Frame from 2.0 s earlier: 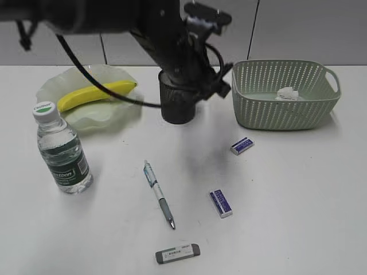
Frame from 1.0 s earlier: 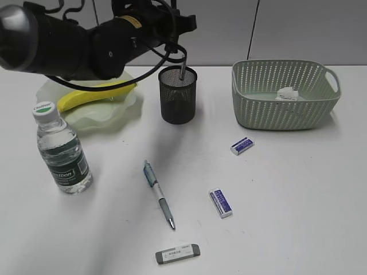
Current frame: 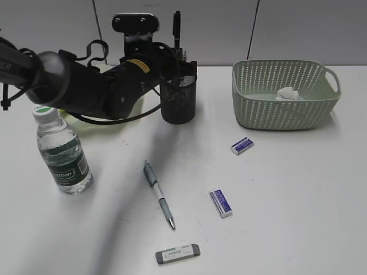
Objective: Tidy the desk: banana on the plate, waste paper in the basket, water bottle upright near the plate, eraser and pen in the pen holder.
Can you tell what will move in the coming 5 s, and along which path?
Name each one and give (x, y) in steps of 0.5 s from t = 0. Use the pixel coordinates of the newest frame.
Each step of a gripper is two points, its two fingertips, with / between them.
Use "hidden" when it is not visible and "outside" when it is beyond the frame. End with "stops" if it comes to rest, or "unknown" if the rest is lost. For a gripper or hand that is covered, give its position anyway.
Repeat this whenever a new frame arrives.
black pen: (177, 45) (174, 77) (173, 86) (173, 86) (173, 86) (173, 86) hidden hidden hidden hidden (173, 86)
blue and white pen with grey grip: (159, 195) (159, 195) (159, 195) (159, 195) (159, 195) (159, 195) (159, 195) (159, 195) (160, 191) (159, 147) (161, 40)
robot's left gripper: (177, 55)/(183, 56) (173, 49)/(186, 49) (141, 4)/(157, 8) outside outside stops
robot's right gripper: outside outside outside outside outside outside (183, 107)/(197, 100) (139, 158)/(162, 147) (153, 195)/(166, 188) (151, 150)/(157, 148) (159, 22)/(165, 21)

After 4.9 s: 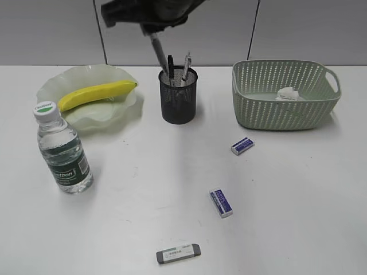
blue and white pen with grey grip: (155, 41) (179, 35) (170, 52) (172, 63) (175, 74) (178, 84) stops
robot's left gripper: outside outside outside outside outside outside outside outside outside (93, 152)/(101, 164) (155, 213)/(159, 240)
robot's right gripper: (149, 27)/(156, 25) (177, 30)/(182, 30) (168, 51)/(172, 49) (175, 53)/(180, 51) (169, 51)/(189, 45) (247, 39)/(270, 31) (343, 144)/(366, 132) outside outside stops

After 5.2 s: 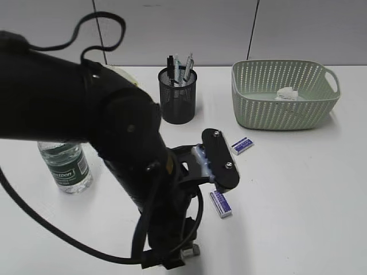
long grey eraser with white sleeve: (178, 253) hidden hidden hidden (178, 36) hidden hidden hidden hidden hidden hidden
robot's left gripper: (177, 215)/(183, 246) (179, 240)/(185, 270) (194, 232)/(196, 241) (197, 93)/(202, 99) (173, 34)/(180, 36) (180, 60)/(189, 62) (178, 35)/(193, 38) outside outside outside outside
robot's right gripper: outside outside outside outside outside outside outside outside outside outside (345, 138)/(364, 124)

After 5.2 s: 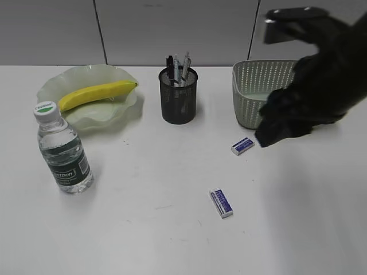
blue and white eraser: (221, 203) (221, 203) (219, 197) (206, 165) hidden hidden hidden hidden hidden hidden hidden
robot's left gripper: outside outside outside outside outside outside outside outside outside outside (151, 96)/(163, 104)
robot's right gripper: (265, 137)/(286, 129) (206, 195)/(225, 187) (209, 206)/(223, 200) (185, 132)/(195, 129) (167, 54)/(176, 51) (171, 70)/(182, 66) (186, 41)/(206, 35) (286, 95)/(308, 86) outside outside outside

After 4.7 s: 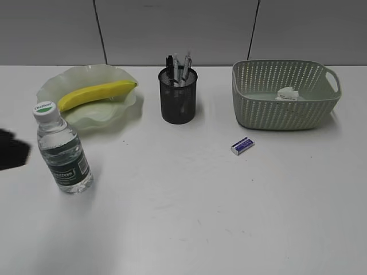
robot's left gripper: (11, 143)/(24, 152) (192, 95)/(203, 103) (228, 128)/(245, 142) (241, 139)/(252, 149) (242, 88)/(249, 93) (177, 51)/(184, 53) (174, 62)/(184, 66) (159, 29)/(174, 36) outside outside outside

